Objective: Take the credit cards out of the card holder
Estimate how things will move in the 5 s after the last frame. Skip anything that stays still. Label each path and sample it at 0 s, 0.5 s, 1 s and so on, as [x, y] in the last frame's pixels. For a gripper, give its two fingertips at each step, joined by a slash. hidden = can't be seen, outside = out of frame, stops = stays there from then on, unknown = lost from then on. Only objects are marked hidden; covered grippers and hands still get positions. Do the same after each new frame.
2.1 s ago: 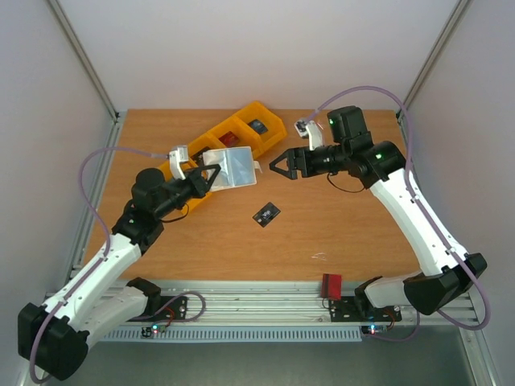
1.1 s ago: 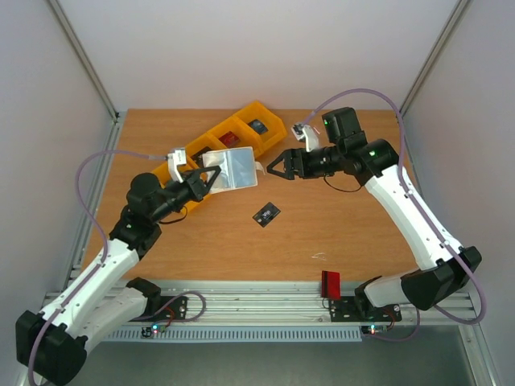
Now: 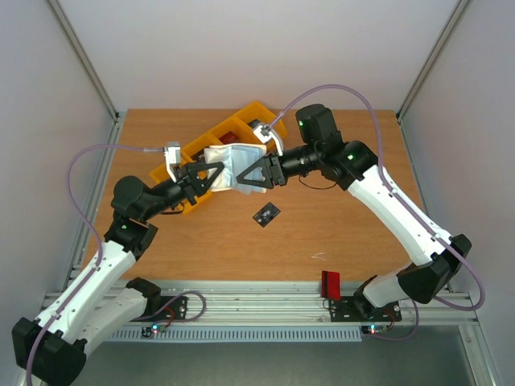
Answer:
card holder with clear sleeves: [237, 168] [237, 167] [236, 166] [231, 161] [217, 162] [214, 167] [217, 171] [219, 173] [212, 176] [215, 175] [218, 174]
robot's left gripper: [223, 163]/[223, 163] [221, 163]/[221, 163] [220, 163]/[220, 164] [219, 163]/[220, 163] [213, 156]/[217, 161] [211, 158]/[222, 168] [221, 170]/[222, 171] stops
robot's right gripper: [238, 183]/[239, 172] [255, 181]/[257, 169] [262, 167]/[262, 166] [249, 163]/[251, 160] [230, 164]/[231, 162] [226, 172]/[226, 170] [239, 166]/[241, 155] [249, 158]/[253, 152] [235, 179]/[237, 164] [235, 184]/[235, 169] [239, 176]/[239, 170]

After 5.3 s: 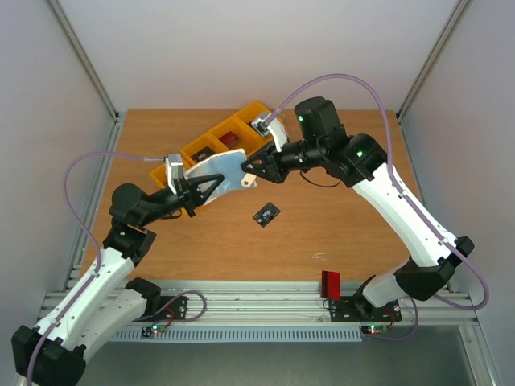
card holder with clear sleeves: [220, 174] [217, 171] [226, 158] [220, 163] [217, 164] [223, 162] [222, 165] [216, 167] [223, 164] [219, 164] [215, 165]
robot's left gripper: [223, 174]/[223, 175] [222, 173]/[223, 174] [208, 159]/[226, 174] [211, 162]/[225, 173] [218, 169]/[218, 169] [219, 172]/[219, 172] stops
robot's right gripper: [240, 168]/[241, 164] [225, 172]/[225, 172] [236, 153]/[237, 153] [219, 167]/[219, 167] [221, 169]/[227, 158] [248, 164]/[252, 156] [234, 171]/[237, 162] [218, 182]/[220, 169] [246, 164]/[250, 151] [249, 161]/[254, 149] [224, 176]/[231, 156]

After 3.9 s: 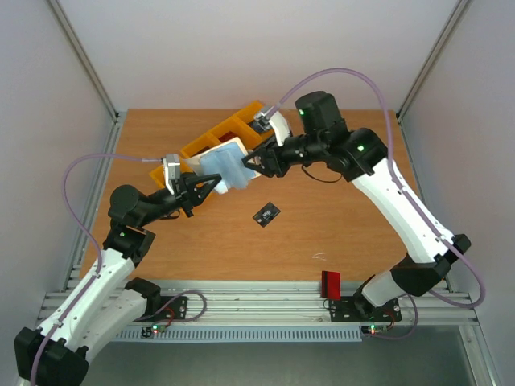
card holder with clear sleeves: [224, 164] [220, 164] [216, 165] [212, 165] [266, 153] [305, 157] [316, 172] [326, 185] stops
robot's left gripper: [220, 174]/[220, 174] [220, 174]/[220, 174] [220, 175]/[220, 175] [218, 174]/[218, 174] [198, 157]/[213, 163] [190, 173]/[207, 174] [189, 180]/[208, 179] stops
robot's right gripper: [241, 165]/[246, 152] [251, 159]/[256, 148] [228, 174]/[235, 156] [219, 176]/[222, 163] [243, 156]/[243, 156] [311, 160]/[311, 160] [327, 172]/[343, 181] [319, 219]/[348, 212] [313, 273]/[343, 268] [312, 285]/[341, 282] [315, 284]/[345, 283]

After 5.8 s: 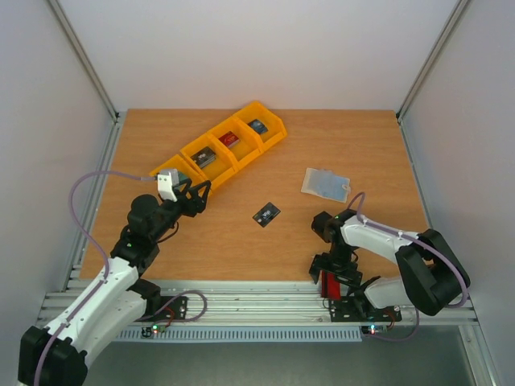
red credit card: [331, 285] [331, 285] [328, 285] [325, 275] [312, 239] [284, 166] [258, 129] [247, 123] [247, 136] [249, 160] [249, 174]
robot's left gripper: [191, 179]/[209, 182] [190, 178]/[209, 181] [190, 178]/[209, 181] [190, 177]/[209, 180] [191, 177]/[210, 180] [211, 159]/[221, 165] [238, 151]/[246, 159] [233, 137]/[240, 142] [238, 137]/[238, 137] [238, 177]/[238, 177] [239, 175]/[239, 175]
robot's right gripper: [315, 284]/[346, 288] [312, 286]/[339, 289] [316, 287]/[333, 289] [312, 279]/[328, 280] [299, 244]/[314, 243] [270, 171]/[284, 168] [237, 137]/[250, 133] [232, 135]/[244, 131] [227, 137]/[239, 133] [266, 126]/[288, 119] [252, 164]/[267, 162]

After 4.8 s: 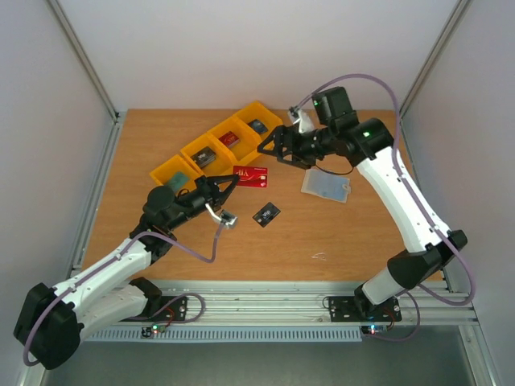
red credit card: [250, 176] [247, 170] [246, 166] [244, 157] [245, 154] [245, 151] [237, 144] [230, 140] hidden hidden hidden
robot's left gripper: [239, 177]/[239, 177] [236, 171]/[236, 171] [236, 167]/[236, 170] [236, 165]/[240, 178] [244, 154]/[246, 164] [247, 152]/[247, 152] [235, 128]/[235, 128] [231, 129]/[231, 129] [233, 130]/[233, 130] [230, 127]/[230, 127] [231, 123]/[235, 134]
robot's right gripper: [257, 154]/[274, 152] [252, 172]/[266, 171] [253, 166]/[253, 166] [250, 154]/[250, 154] [249, 155]/[249, 155] [261, 142]/[278, 143] [308, 132]/[331, 139] [314, 134]/[336, 142] [320, 134]/[343, 142] stops

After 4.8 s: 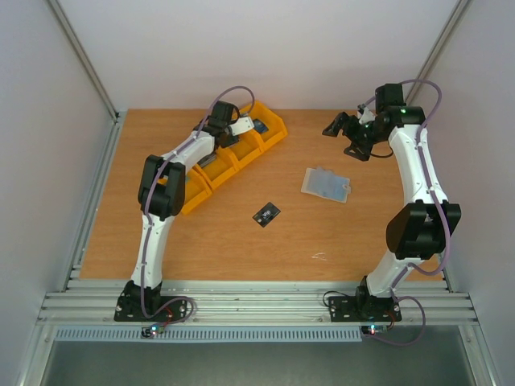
black credit card: [266, 214] [266, 214] [266, 214] [266, 214] [264, 215] [264, 225] [263, 235] [263, 244] [261, 252] [259, 259] [259, 265]
robot's left gripper: [230, 125]/[233, 132] [233, 124]/[239, 139] [228, 148]/[240, 169] [213, 206]/[226, 232] [225, 226]/[224, 250] [227, 228]/[226, 247] [224, 219]/[226, 238] [228, 221]/[229, 243] [235, 236]/[232, 257] [205, 202]/[219, 224] [214, 212]/[223, 237]
robot's right gripper: [322, 134]/[345, 142] [321, 134]/[343, 141] [274, 168]/[297, 163] [263, 201]/[284, 192] [258, 220]/[274, 209] [253, 219]/[266, 205] [250, 206]/[256, 199] [266, 247]/[269, 243] [258, 260]/[266, 250] [246, 258]/[262, 241] [259, 271]/[269, 262]

